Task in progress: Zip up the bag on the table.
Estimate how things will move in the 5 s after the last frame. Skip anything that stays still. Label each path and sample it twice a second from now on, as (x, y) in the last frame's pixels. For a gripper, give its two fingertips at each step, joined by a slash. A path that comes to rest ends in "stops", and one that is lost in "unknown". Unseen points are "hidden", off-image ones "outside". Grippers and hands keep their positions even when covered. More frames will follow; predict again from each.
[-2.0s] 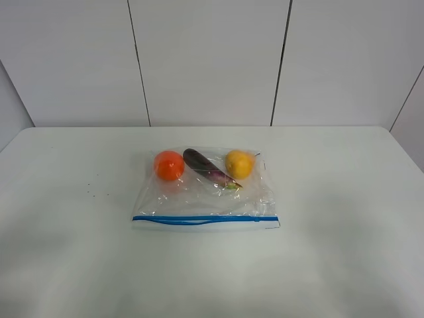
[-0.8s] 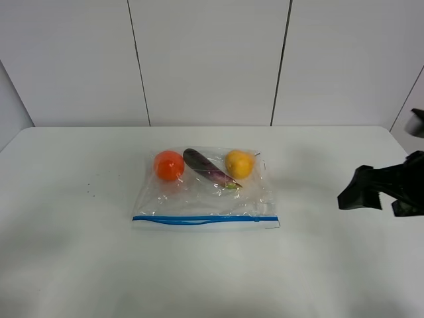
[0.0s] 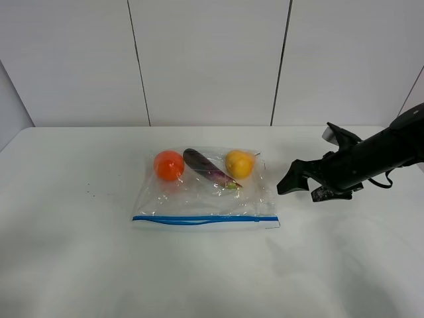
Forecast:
clear zip bag with blue zipper: (206, 187) (206, 187) (206, 187) (206, 187) (204, 184) (203, 184) (200, 179) (198, 173) (197, 168) stops
round orange fruit: (169, 166) (169, 166) (169, 165) (169, 165) (169, 163) (169, 162) (169, 160) (170, 157) stops
right gripper: (278, 191)/(313, 199) (275, 188)/(296, 205) (267, 195)/(284, 208) (260, 201)/(273, 210) (258, 207)/(260, 209) (256, 206)/(258, 209) (253, 200)/(254, 204) (250, 191)/(251, 194) (250, 184)/(252, 187) stops

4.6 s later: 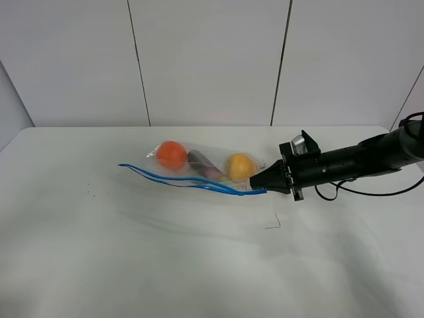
left gripper: outside outside (57, 166)/(91, 145) (119, 182)/(140, 155) (200, 202)/(203, 169) (250, 212)/(243, 180) (245, 205)/(240, 186) (242, 200)/(239, 190) (242, 198)/(240, 192) (236, 195)/(235, 192) (191, 182)/(189, 179)

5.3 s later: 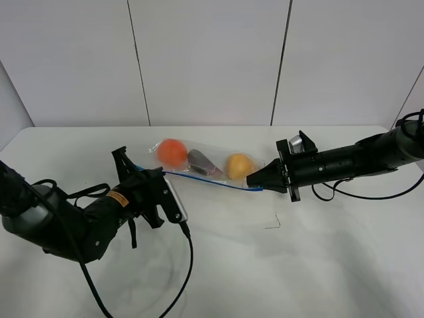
left gripper: (162, 174)/(160, 171) (147, 173)/(146, 170) (133, 172)/(132, 169) (116, 171)/(115, 166) (101, 168)/(101, 159) (81, 170)/(91, 157) (41, 184)/(72, 178) outside outside outside outside

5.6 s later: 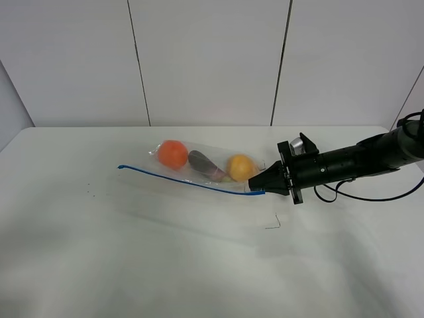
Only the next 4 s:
clear zip bag with blue zipper: (197, 167) (198, 177) (199, 193) stops
right gripper: (248, 184)/(250, 187) (250, 177)/(261, 196) (294, 148)/(324, 155) (327, 170)/(364, 172) (355, 208)/(399, 207) outside outside outside outside

